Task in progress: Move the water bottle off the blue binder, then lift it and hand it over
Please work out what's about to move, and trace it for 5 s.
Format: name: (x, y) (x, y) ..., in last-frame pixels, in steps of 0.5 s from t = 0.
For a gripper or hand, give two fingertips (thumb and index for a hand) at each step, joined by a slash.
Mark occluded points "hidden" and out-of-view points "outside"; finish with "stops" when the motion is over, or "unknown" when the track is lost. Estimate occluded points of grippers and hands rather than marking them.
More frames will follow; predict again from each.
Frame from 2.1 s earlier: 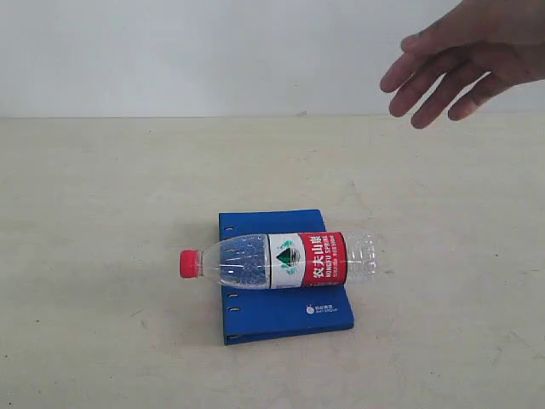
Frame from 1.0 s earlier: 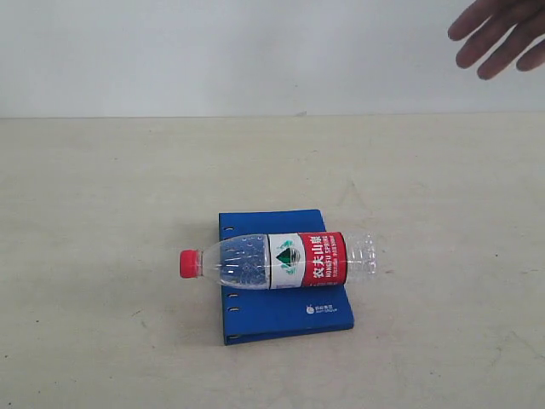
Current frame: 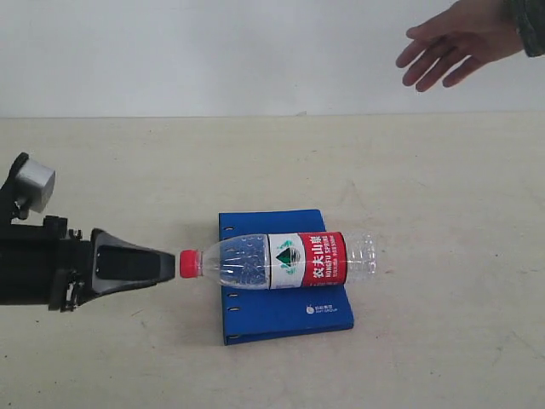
clear water bottle with red cap: (281, 260) (281, 260) (281, 260) (283, 263) (285, 252) (281, 237) (278, 231) (280, 227) stops
human hand: (408, 34)/(399, 64) (413, 34)/(403, 66) (404, 38)/(394, 72) (335, 16)/(325, 35) (302, 0)/(291, 8) (314, 0)/(303, 5) (316, 0)/(305, 1) (317, 0)/(305, 0) (316, 0)/(305, 0) (318, 0)/(307, 10) (323, 0)/(312, 21)
robot's left gripper: (157, 274)/(174, 267) (161, 268)/(184, 251) (179, 267)/(196, 246) (207, 267)/(225, 250) (219, 259)/(228, 250) (205, 195)/(217, 189) (192, 222)/(218, 207) (182, 214)/(205, 198) (189, 227)/(205, 263) (192, 229)/(211, 262) (199, 231)/(209, 249)

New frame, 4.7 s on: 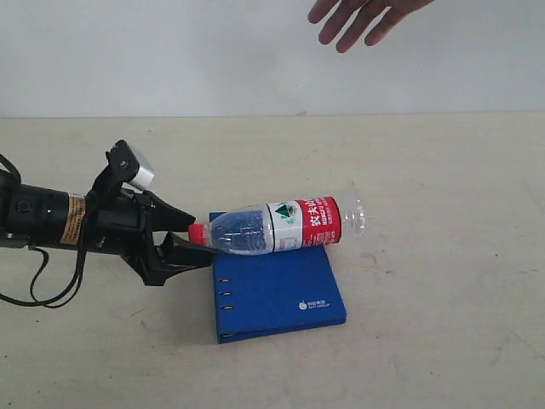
clear water bottle with red cap: (280, 227) (281, 226) (169, 147) (138, 151) (125, 150) (126, 144) (126, 140) stops
human hand: (322, 0)/(311, 20) (324, 0)/(313, 21) (330, 0)/(319, 5) (327, 0)/(316, 9) (327, 0)/(316, 12) (330, 0)/(318, 13) (332, 0)/(321, 15) (335, 0)/(324, 14) (339, 0)/(328, 13) (346, 0)/(336, 13) (356, 0)/(346, 13)
robot's left gripper: (194, 225)/(213, 257) (198, 231)/(209, 248) (106, 115)/(126, 127) (96, 92)/(115, 108) (90, 91)/(120, 111) outside/(37, 16) outside outside (19, 259)/(61, 247) (100, 264)/(133, 246) (156, 283)/(182, 260)
robot's right gripper: outside outside outside outside outside outside outside outside outside (477, 289)/(491, 296) (379, 237)/(419, 264)

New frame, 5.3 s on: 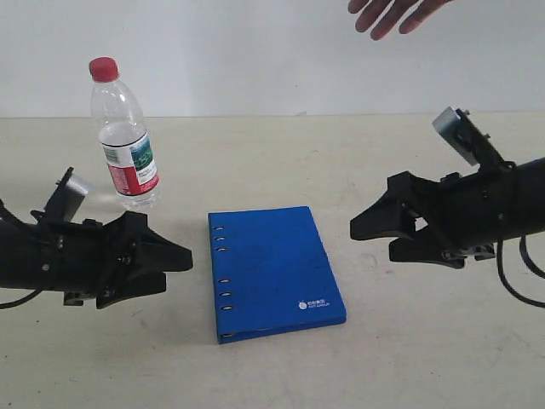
blue binder: (274, 273) (274, 273) (272, 274) (238, 278) (235, 277) (228, 268) (221, 263) (222, 262) (226, 243) (206, 236) (168, 243)
human hand: (361, 0)/(351, 10) (362, 0)/(353, 13) (361, 0)/(352, 15) (359, 0)/(349, 15) (361, 0)/(351, 19) (362, 0)/(353, 22) (362, 0)/(353, 23) (362, 0)/(352, 24) (360, 0)/(350, 22) (359, 0)/(349, 21) (360, 0)/(351, 14)
robot's left gripper: (167, 281)/(192, 259) (177, 283)/(201, 261) (180, 269)/(204, 247) (177, 270)/(201, 250) (180, 273)/(204, 253) (169, 259)/(193, 244) (150, 257)/(173, 240) (196, 253)/(205, 233) (204, 220)/(210, 213) (176, 228)/(184, 225) (135, 143)/(143, 149)
robot's right gripper: (353, 230)/(388, 251) (340, 257)/(373, 275) (318, 251)/(345, 274) (268, 283)/(292, 297) (260, 276)/(279, 284) (257, 268)/(258, 268) (240, 259)/(240, 260) (244, 271)/(245, 272) (234, 283)/(261, 292) (332, 304)/(341, 305) (349, 242)/(349, 242)

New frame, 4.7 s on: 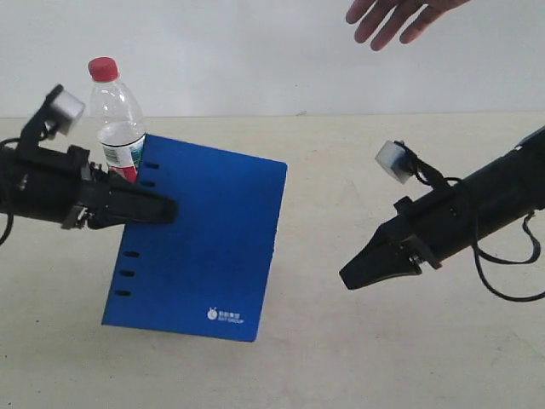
blue binder: (198, 238) (147, 246) (115, 244) (194, 218) (265, 186) (302, 130) (364, 58) (373, 12) (396, 30) (418, 47) (434, 60)
human hand: (359, 0)/(349, 20) (362, 0)/(352, 10) (364, 0)/(355, 0) (367, 0)/(357, 6) (370, 0)/(360, 9) (374, 0)/(366, 4) outside outside outside outside (452, 23)/(440, 12)
robot's left gripper: (167, 208)/(174, 209) (106, 178)/(114, 190) (74, 193)/(85, 208) (209, 207)/(219, 224) (264, 136)/(276, 150) (291, 87)/(305, 97) (359, 4)/(377, 14) outside outside outside outside
robot's right gripper: (344, 280)/(344, 280) (362, 225)/(362, 225) (468, 194)/(468, 194) (525, 245)/(525, 245) outside outside outside (540, 280)/(540, 280) (539, 281)/(539, 281) (539, 281)/(539, 281) (538, 286)/(538, 286)

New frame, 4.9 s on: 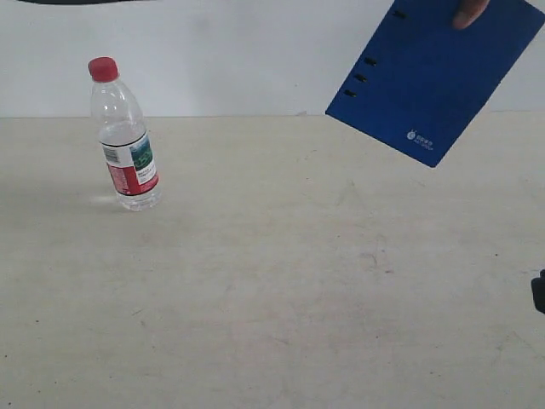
blue binder: (436, 61) (425, 56) (414, 51) (409, 48) (385, 48) (385, 39) (371, 23) (267, 9) (211, 20) (261, 43) (266, 28)
human hand: (456, 25)/(443, 13) (436, 17)/(427, 11) (416, 10)/(411, 9) (407, 8)/(403, 9) (384, 9)/(380, 10) outside outside outside outside (279, 0)/(282, 0) (291, 0)/(291, 0)
robot's right gripper: (538, 286)/(538, 286) (542, 274)/(542, 274) outside outside outside outside outside outside outside outside outside

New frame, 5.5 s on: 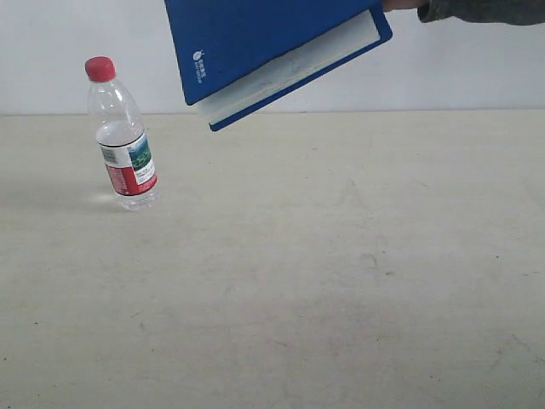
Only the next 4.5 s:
blue binder: (272, 14) (271, 30) (256, 60) (243, 80) (237, 91) (231, 97) (227, 103) (227, 110) (229, 117) (231, 123)
human hand: (294, 0)/(294, 0) (290, 0)/(291, 0) (280, 0)/(282, 8) (269, 8)/(273, 21) (261, 21)/(267, 33) (254, 29)/(261, 41) (248, 37)/(255, 47) (247, 47)/(254, 56) (248, 56)/(255, 64) (249, 64)/(257, 71)

